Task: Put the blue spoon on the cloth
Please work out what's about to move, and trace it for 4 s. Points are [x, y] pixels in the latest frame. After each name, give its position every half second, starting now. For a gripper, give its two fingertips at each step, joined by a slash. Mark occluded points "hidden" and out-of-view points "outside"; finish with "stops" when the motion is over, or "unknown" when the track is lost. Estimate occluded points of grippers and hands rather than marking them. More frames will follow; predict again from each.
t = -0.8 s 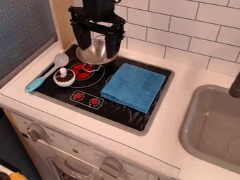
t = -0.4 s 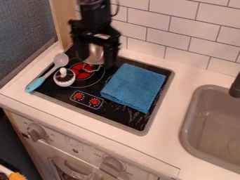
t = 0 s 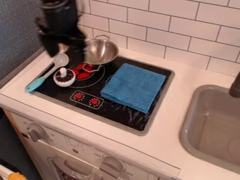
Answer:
spoon with blue handle and grey bowl: [48, 73] [48, 73] [48, 73] [48, 73] [48, 73] [39, 63] [29, 53] [55, 47] [103, 44]
black robot gripper: [53, 56]/[78, 65] [27, 70]/[50, 78] [13, 80]/[34, 86] [15, 82]/[36, 89] [17, 85]/[38, 91] [15, 78]/[30, 83] [12, 72]/[23, 76] [43, 67]/[54, 70] [97, 65]/[111, 67]

